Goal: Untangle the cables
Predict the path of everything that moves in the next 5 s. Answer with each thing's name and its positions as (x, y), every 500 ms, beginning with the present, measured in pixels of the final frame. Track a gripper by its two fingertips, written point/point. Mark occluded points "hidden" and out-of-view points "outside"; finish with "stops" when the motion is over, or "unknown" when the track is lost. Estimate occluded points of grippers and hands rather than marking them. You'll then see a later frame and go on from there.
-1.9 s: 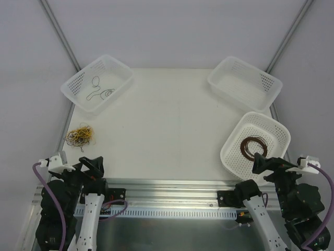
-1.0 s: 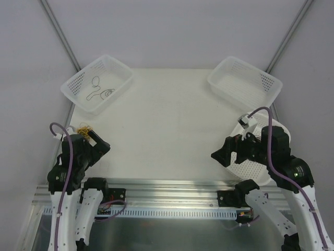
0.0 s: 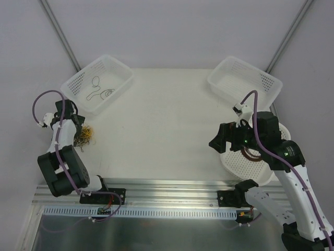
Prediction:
tangled bundle of yellow and dark cables: (79, 136) (86, 138) (112, 136) (144, 137) (161, 143) (164, 145) (164, 145) (164, 145) (164, 145) (164, 145) (166, 136)
thin yellow cable: (79, 136) (86, 138) (112, 136) (144, 137) (161, 143) (164, 145) (164, 145) (164, 145) (164, 145) (164, 145) (166, 136)
thin yellow cable: (79, 136) (86, 138) (112, 136) (144, 137) (161, 143) (164, 145) (164, 145) (164, 145) (164, 145) (164, 145) (166, 136)
thin black cable: (79, 136) (86, 138) (112, 136) (144, 137) (161, 143) (164, 145) (164, 145) (164, 145) (164, 145) (164, 145) (166, 136)
robot's left gripper: (73, 143)/(80, 126) (84, 142)/(89, 133) (110, 134)/(112, 133) (150, 137)/(152, 138) (156, 139)/(166, 149) (147, 145)/(159, 145) (148, 152)/(158, 149) (149, 153)/(157, 151) (150, 153)/(158, 151) (150, 155)/(157, 153) (151, 155)/(156, 153)
robot's right gripper: (210, 143)/(225, 139) (209, 144)/(224, 139) (203, 140)/(219, 137) (197, 136)/(212, 133) (191, 138)/(206, 134) (182, 142)/(196, 136) (174, 135)/(182, 132) (169, 135)/(176, 133) (164, 134)/(168, 133) (166, 136)/(166, 136) (168, 120)/(168, 120)

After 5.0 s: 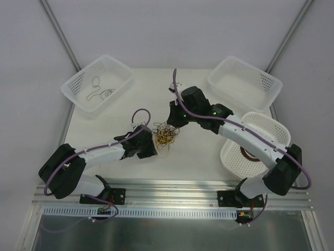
tangled bundle of yellow and dark cables: (166, 135) (168, 139) (163, 139) (159, 139) (161, 139) (159, 135) (158, 134) (161, 138) (164, 142) (162, 142) (160, 142)
thin yellow cable: (165, 136) (168, 133) (163, 129) (159, 126) (160, 127) (163, 122) (165, 119) (163, 122) (162, 124) (160, 125) (158, 126)
thin yellow cable: (166, 135) (168, 139) (163, 139) (159, 139) (161, 139) (159, 135) (158, 134) (161, 138) (164, 142) (162, 142) (160, 142)
thin black cable: (166, 135) (168, 139) (163, 139) (159, 139) (161, 139) (159, 135) (158, 134) (161, 138) (164, 142) (162, 142) (160, 142)
robot's left gripper: (151, 155)/(156, 153) (147, 154)/(152, 152) (140, 152)/(146, 150) (132, 145)/(147, 145) (142, 134)/(156, 137) (150, 130)/(156, 130) (154, 111)/(155, 111) (159, 121)/(159, 121) (161, 126)/(162, 126) (161, 127)/(162, 127) (158, 127)/(158, 127)
robot's right gripper: (168, 122)/(168, 122) (173, 116)/(173, 116) (172, 101)/(172, 101) (167, 110)/(167, 110) (165, 112)/(165, 112) (169, 113)/(169, 113) (187, 120)/(187, 120) (182, 124)/(190, 123) (170, 133)/(179, 128) (170, 129)/(186, 122) (185, 121)/(204, 112)

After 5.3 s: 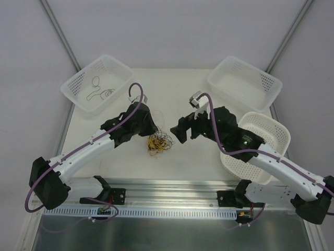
tangled bundle of yellow and dark cables: (159, 142) (154, 145) (152, 146) (164, 145) (178, 143) (190, 142) stops
thin yellow cable: (157, 127) (153, 135) (151, 140) (145, 127) (137, 111) (134, 100) (151, 114) (164, 116) (165, 117) (178, 106) (207, 88)
thin yellow cable: (159, 142) (154, 145) (152, 146) (164, 145) (178, 143) (190, 142) stops
thin black cable: (159, 142) (154, 145) (152, 146) (164, 145) (178, 143) (190, 142) stops
robot's left gripper: (157, 129)/(157, 129) (157, 130)/(157, 130) (155, 131)/(155, 131) (133, 107)/(134, 107) (96, 65)/(97, 65) (121, 81)/(121, 81) (147, 105)/(148, 105) (158, 106)/(158, 106) (158, 103)/(159, 102) (144, 99)/(157, 97) (130, 115)/(148, 116)
robot's right gripper: (171, 129)/(186, 118) (156, 146)/(166, 139) (154, 147)/(159, 144) (170, 154)/(170, 154) (192, 148)/(192, 148) (184, 141)/(193, 137) (167, 127)/(178, 118) (155, 123)/(165, 114) (157, 113)/(157, 113) (171, 98)/(171, 98) (211, 61)/(211, 61)

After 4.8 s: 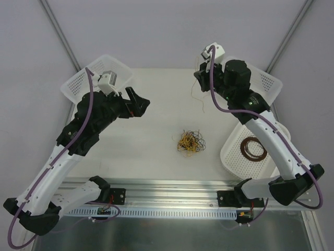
tangled bundle of yellow and dark cables: (191, 142) (191, 142) (191, 142) (191, 142) (191, 142) (191, 142) (191, 142) (189, 142) (182, 141) (163, 141) (165, 150)
thin yellow cable: (199, 88) (222, 87) (243, 86) (241, 87) stops
thin yellow cable: (191, 142) (191, 142) (191, 142) (191, 142) (191, 142) (191, 142) (191, 142) (189, 142) (181, 140) (165, 134) (164, 136)
thin black cable: (191, 142) (191, 142) (191, 142) (191, 142) (191, 142) (191, 142) (191, 142) (189, 142) (182, 141) (163, 141) (165, 150)
robot's left gripper: (131, 101)/(149, 101) (129, 134)/(148, 134) (132, 139)/(149, 139) (133, 142)/(151, 141) (135, 143)/(152, 142) (138, 144)/(154, 143) (141, 148)/(157, 146) (140, 151)/(155, 148) (140, 152)/(155, 149) (145, 138)/(159, 139) (155, 133)/(169, 136)
robot's right gripper: (195, 73)/(195, 73) (234, 50)/(234, 50) (240, 69)/(240, 69) (237, 70)/(245, 67) (242, 77)/(257, 78) (203, 113)/(216, 112) (185, 129)/(195, 125) (182, 134)/(186, 133) (177, 128)/(177, 128) (167, 118)/(167, 118) (161, 119)/(161, 119)

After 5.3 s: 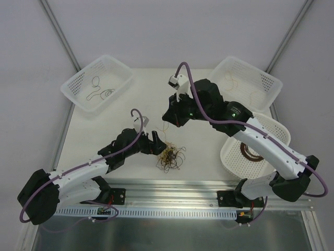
tangled bundle of yellow and dark cables: (170, 157) (167, 149) (167, 142) (170, 145) (152, 135) (132, 133) (127, 132) (140, 143) (146, 149) (151, 147) (172, 128)
thin yellow cable: (166, 139) (166, 134) (166, 132) (168, 132) (170, 116) (186, 109) (171, 122) (176, 146) (180, 158) (184, 160) (192, 146)
thin black cable: (170, 157) (167, 149) (167, 142) (170, 145) (151, 136) (130, 134) (125, 132) (138, 142) (144, 148) (145, 143) (142, 125)
robot's left gripper: (154, 142)/(167, 145) (144, 145)/(158, 148) (149, 141)/(163, 146) (158, 140)/(163, 141) (144, 135)/(145, 135) (112, 136)/(113, 135) (113, 128)/(114, 128) (136, 135)/(136, 135) (142, 138)/(142, 138) (139, 135)/(139, 135) (113, 118)/(114, 118)
robot's right gripper: (163, 117)/(163, 117) (165, 114)/(165, 114) (163, 113)/(163, 113) (162, 114)/(162, 114) (178, 102)/(178, 102) (232, 88)/(232, 88) (205, 110)/(207, 109) (170, 130)/(181, 122) (150, 139)/(159, 133) (155, 146)/(155, 146) (193, 123)/(193, 123)

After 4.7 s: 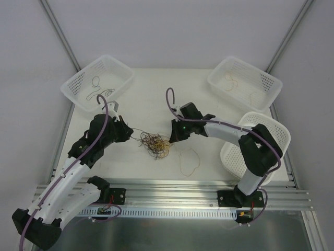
tangled bundle of yellow and dark cables: (156, 145) (177, 126) (176, 129) (163, 134) (151, 138) (154, 136) (164, 134) (174, 133) (175, 133) (172, 132) (160, 121)
thin yellow cable: (186, 160) (195, 142) (196, 139) (192, 143) (188, 146) (189, 147) (193, 148) (197, 149) (197, 149) (196, 149) (187, 149)
thin black cable: (147, 140) (140, 124) (138, 126) (140, 131) (142, 135) (145, 131) (156, 115) (168, 97) (169, 94) (170, 96) (176, 93)
robot's left gripper: (131, 130)/(132, 130) (104, 119)/(105, 119) (112, 124)/(113, 124) (130, 127)/(131, 127) (136, 127)/(136, 127) (132, 128)/(134, 128) (127, 130)/(136, 129) (142, 126)/(153, 129) (161, 119)/(171, 124) (167, 112)/(168, 113) (148, 66)/(149, 66)
robot's right gripper: (170, 141)/(170, 141) (200, 120)/(200, 120) (192, 114)/(200, 113) (163, 126)/(171, 119) (143, 135)/(148, 128) (145, 123)/(145, 123) (166, 83)/(166, 83) (172, 68)/(172, 68) (171, 67)/(171, 67) (178, 74)/(178, 74) (190, 96)/(190, 96)

